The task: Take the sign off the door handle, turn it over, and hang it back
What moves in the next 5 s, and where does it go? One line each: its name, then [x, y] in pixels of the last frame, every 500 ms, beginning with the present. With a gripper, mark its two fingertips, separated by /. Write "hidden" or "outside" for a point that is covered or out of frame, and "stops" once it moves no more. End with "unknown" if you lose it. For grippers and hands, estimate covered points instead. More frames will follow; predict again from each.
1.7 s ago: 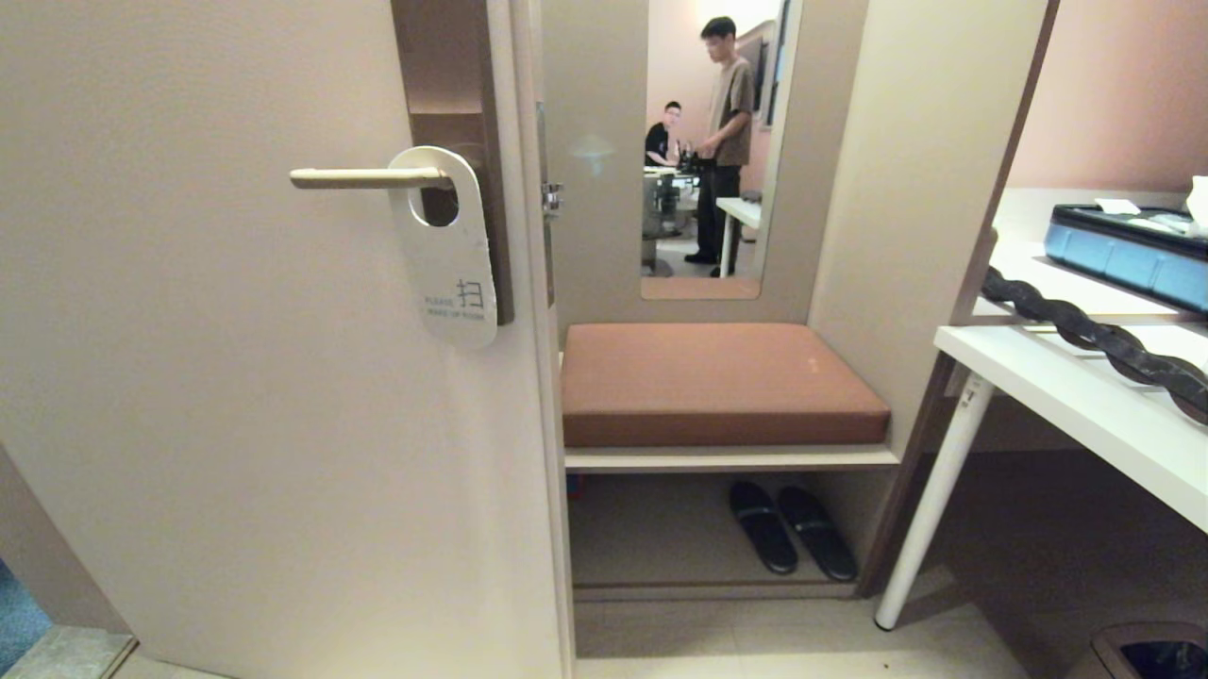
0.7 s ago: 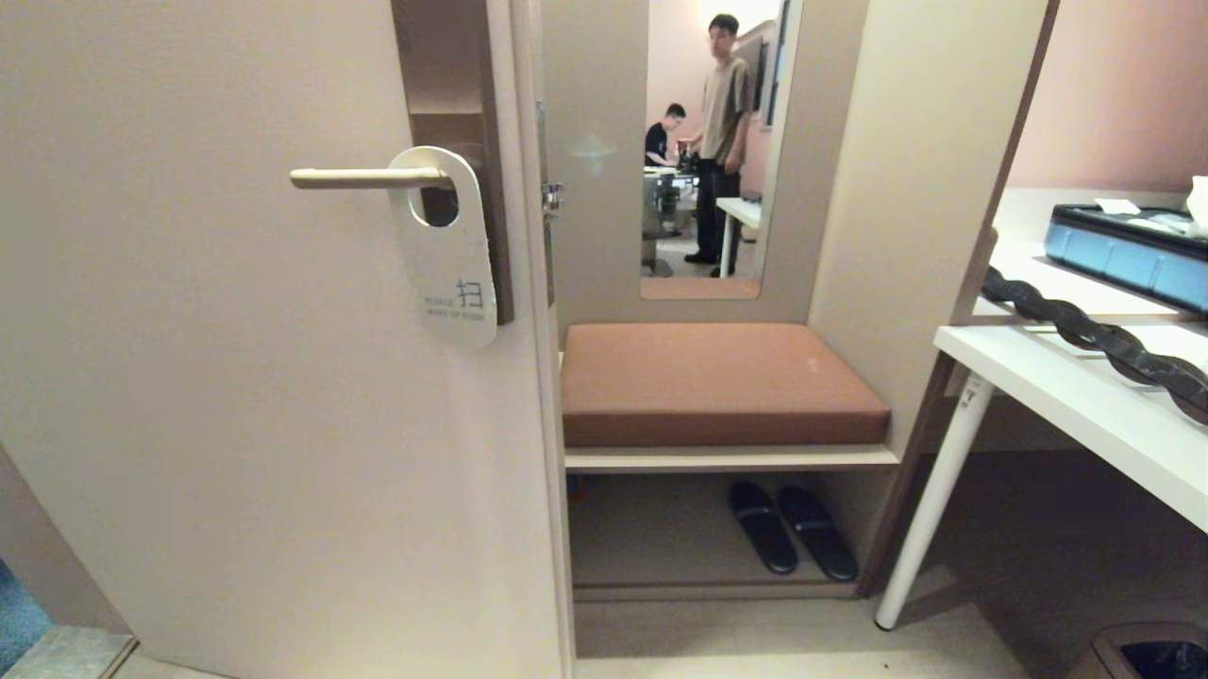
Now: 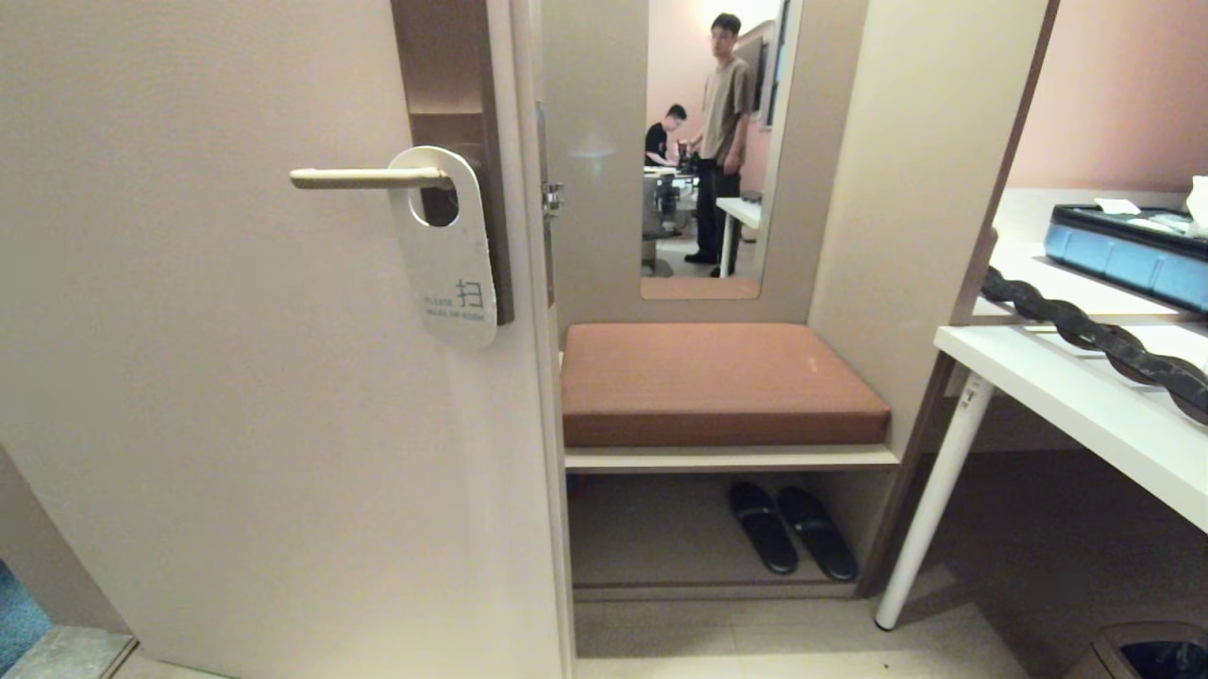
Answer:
white door hanger sign: [446, 249] [443, 249] [452, 249] [541, 249] [591, 248] stops

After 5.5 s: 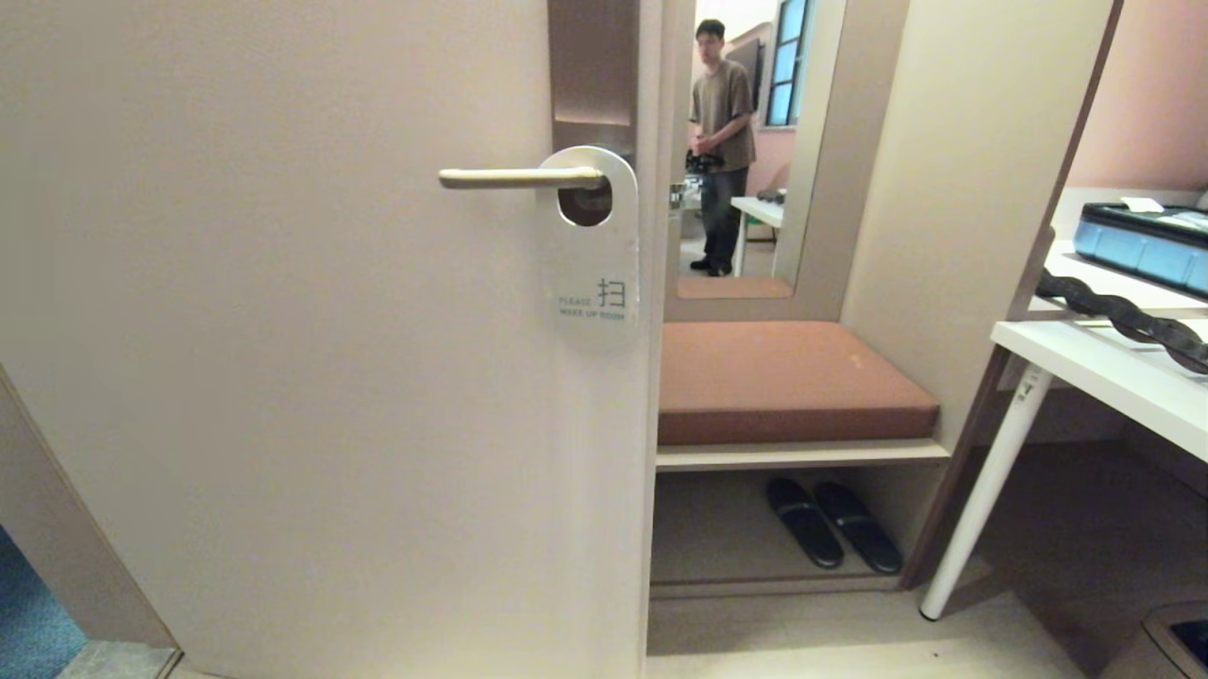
robot's right gripper: outside outside outside outside outside [1122, 315]/[1123, 315] [988, 312]/[988, 311] [870, 299]/[871, 298] [773, 289]/[774, 288] [720, 296]/[722, 291] [696, 306]/[712, 265]

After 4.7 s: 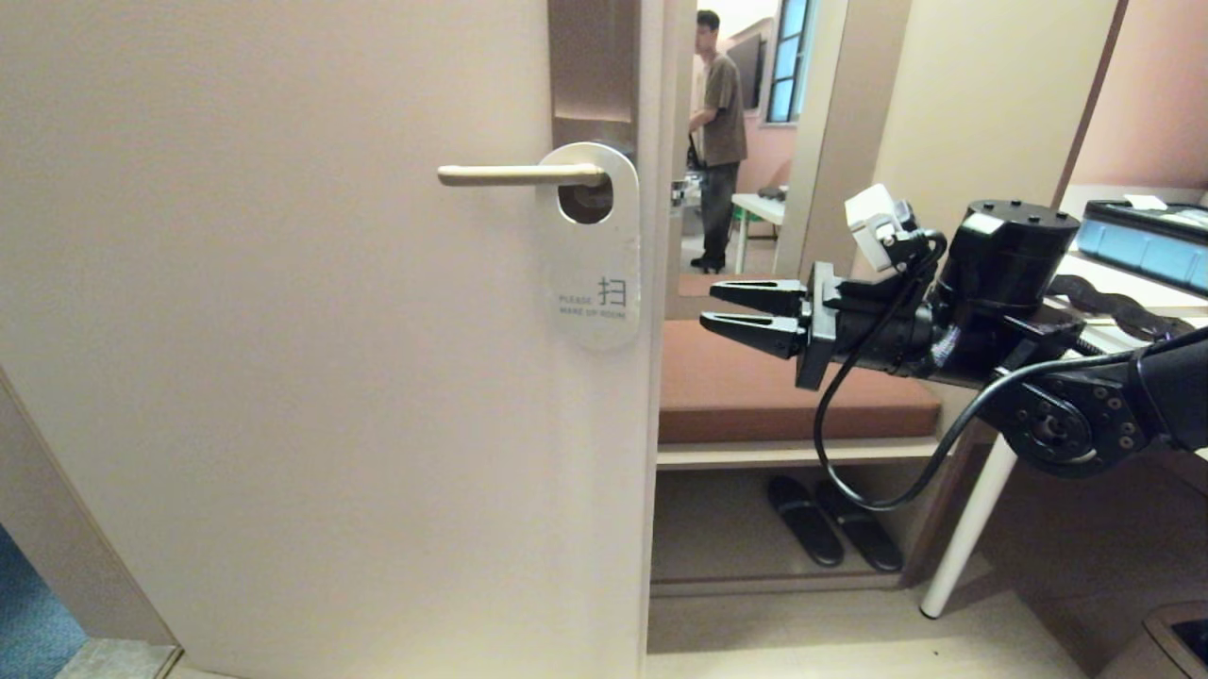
robot's right gripper: [704, 309]/[713, 282] [689, 306]/[709, 258] [654, 321]/[679, 263] [620, 317]/[651, 256] [599, 320]/[634, 256] [586, 316]/[623, 253] [579, 298]/[619, 238] [567, 304]/[608, 242] [563, 300]/[605, 239] [583, 265]/[600, 246] [597, 254]/[598, 253]

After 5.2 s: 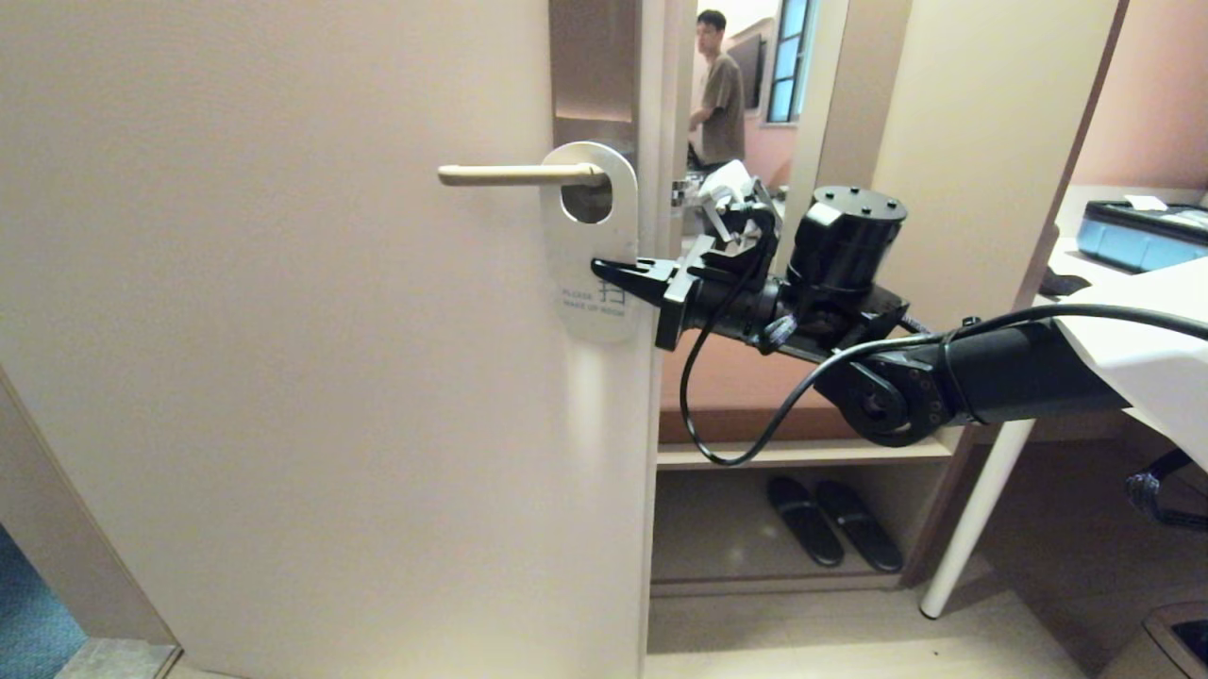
white door hanger sign: [591, 243] [573, 242] [556, 241] [543, 236] [535, 226] [532, 216] [526, 218] [515, 214] [513, 224] [500, 217] [499, 214]
robot's right gripper: [596, 254]/[597, 253] [580, 253]/[582, 252] [558, 252]/[560, 252] [547, 243]/[549, 242] [550, 235]/[552, 235] [546, 225]/[547, 224] [530, 229]/[533, 229] [523, 224]/[525, 223] [521, 236]/[523, 236] [509, 225]/[511, 225] [503, 227]/[505, 227]

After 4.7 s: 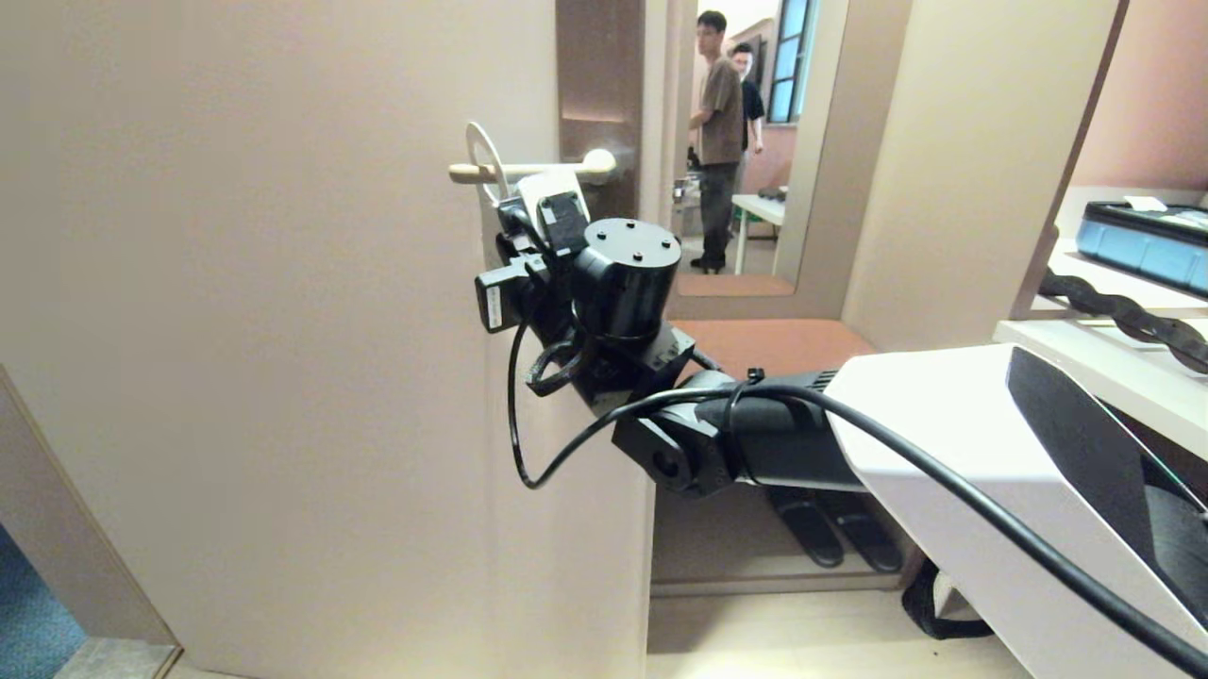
robot's right gripper: [506, 227]/[508, 226] [504, 224]/[506, 223] [502, 230]/[504, 229] [495, 235]/[497, 234] [483, 241]/[485, 240] [491, 239]/[492, 238] [497, 235]/[499, 235] [495, 240]/[497, 239] [493, 248]/[495, 248] [486, 259]/[487, 258] [510, 251]/[512, 250]

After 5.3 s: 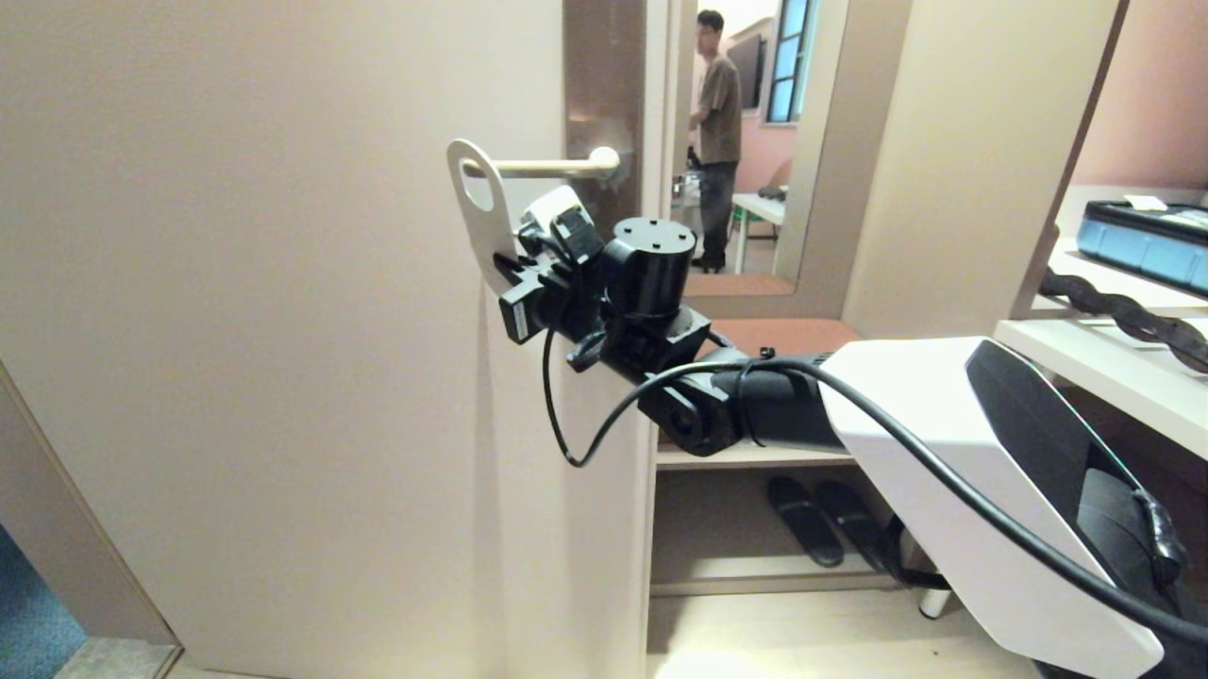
white door hanger sign: [491, 234] [433, 216] [421, 238] [498, 277] [664, 327] [828, 367] [931, 381] [1028, 443] [1119, 560] [1189, 655] [1201, 675]
robot's right gripper: [498, 246]/[500, 245] [445, 236]/[446, 235] [439, 264]/[441, 263] [506, 308]/[508, 307] [670, 367]/[672, 365] [837, 397]/[839, 396] [901, 416]/[903, 415] [1069, 463]/[1071, 462] [1161, 607]/[1163, 606] outside outside

